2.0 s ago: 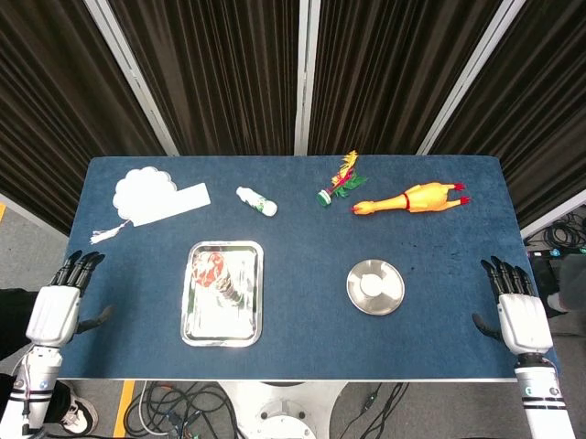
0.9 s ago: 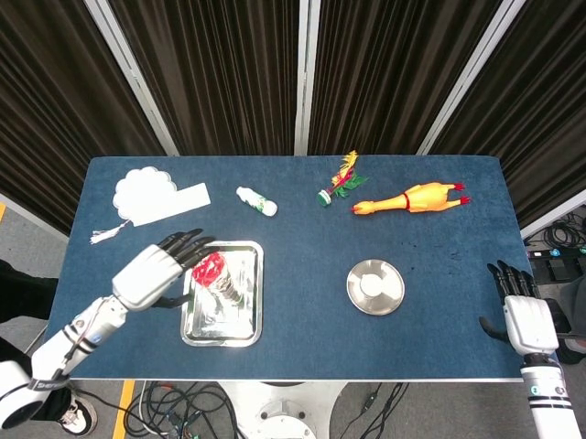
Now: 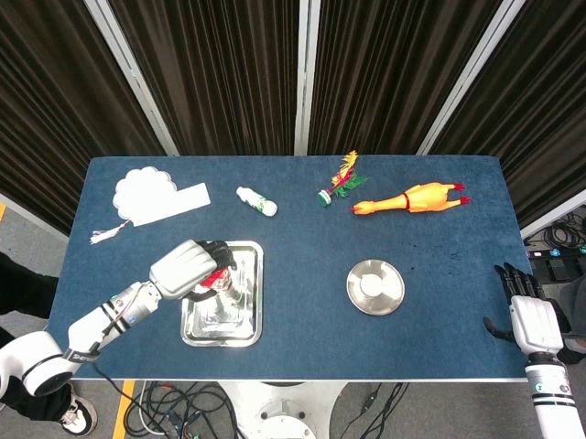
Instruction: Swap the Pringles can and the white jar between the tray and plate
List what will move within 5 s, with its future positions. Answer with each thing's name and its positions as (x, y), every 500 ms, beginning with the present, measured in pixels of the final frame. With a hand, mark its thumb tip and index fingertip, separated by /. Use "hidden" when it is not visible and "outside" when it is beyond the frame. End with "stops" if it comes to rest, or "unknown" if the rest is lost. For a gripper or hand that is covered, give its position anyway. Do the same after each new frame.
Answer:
green Pringles can with red lid: (218, 278) (234, 271) (272, 254) (291, 241) (298, 237) stops
left robot hand: (217, 292)/(235, 267) (229, 280)/(249, 252) (266, 260)/(287, 236) (285, 248)/(309, 222) (268, 247)/(292, 214) (215, 246)/(231, 204) (137, 278)/(142, 226) (103, 297)/(101, 240) (99, 298)/(95, 241) stops
right robot hand: (484, 317)/(494, 266) (487, 315)/(498, 263) (490, 315)/(503, 264) (490, 315)/(504, 264) (482, 314)/(494, 263) (467, 312)/(473, 260) (428, 306)/(419, 255) (391, 305)/(369, 259) (373, 305)/(355, 274) (369, 302)/(357, 277) (367, 298)/(355, 273)

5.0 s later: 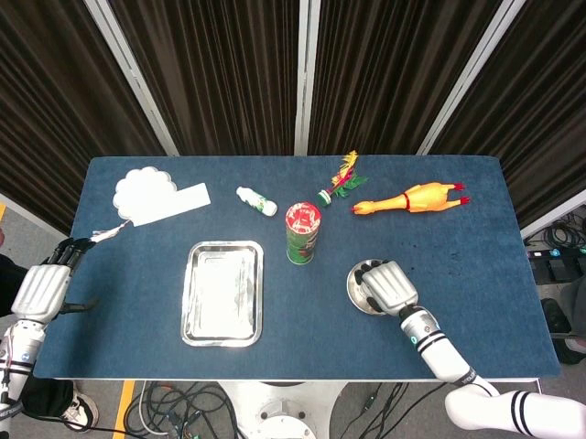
green Pringles can with red lid: (301, 233) (301, 233) (301, 233) (301, 233) (301, 233) (301, 233) (301, 233) (309, 231) (366, 245) (378, 268) (381, 266)
small white jar: (371, 284) (339, 287) (299, 305) stops
left robot hand: (99, 300)/(95, 243) (92, 304)/(87, 246) (91, 308)/(86, 250) (87, 307)/(82, 249) (92, 306)/(89, 249) (96, 310)/(92, 253) (91, 312)/(87, 254) (96, 310)/(92, 253) (102, 311)/(103, 254) (108, 311)/(108, 255) (109, 310)/(109, 255)
right robot hand: (367, 298)/(355, 273) (338, 300)/(321, 277) (299, 316)/(283, 298) (299, 318)/(266, 286) (301, 267)/(266, 224) (322, 255)/(292, 200) (300, 251)/(277, 197) (309, 241)/(295, 205) (368, 255)/(355, 221) (381, 277)/(369, 243) (382, 281)/(363, 233)

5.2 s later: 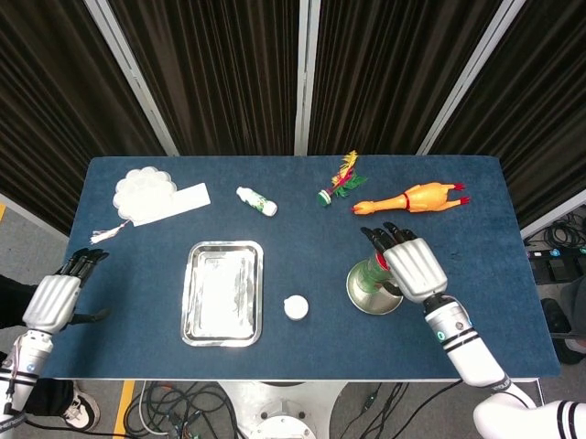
small white jar: (296, 307) (296, 307) (296, 307) (296, 307) (296, 307) (296, 307) (296, 308) (277, 303) (241, 290) (228, 281) (227, 281)
left robot hand: (109, 310)/(109, 254) (127, 310)/(132, 253) (195, 312)/(217, 262) (254, 324)/(291, 289) (276, 326)/(311, 304) (287, 319)/(317, 304) (288, 318)/(314, 304) (271, 314)/(294, 298) (235, 301)/(256, 282) (211, 289)/(231, 258) (156, 293)/(165, 247)
right robot hand: (382, 283)/(361, 229) (412, 269)/(405, 204) (464, 252)/(481, 181) (474, 247)/(498, 175) (480, 249)/(507, 178) (487, 249)/(518, 182) (489, 250)/(519, 183) (488, 249)/(518, 182) (484, 250)/(511, 184) (481, 255)/(504, 188) (490, 285)/(509, 220)

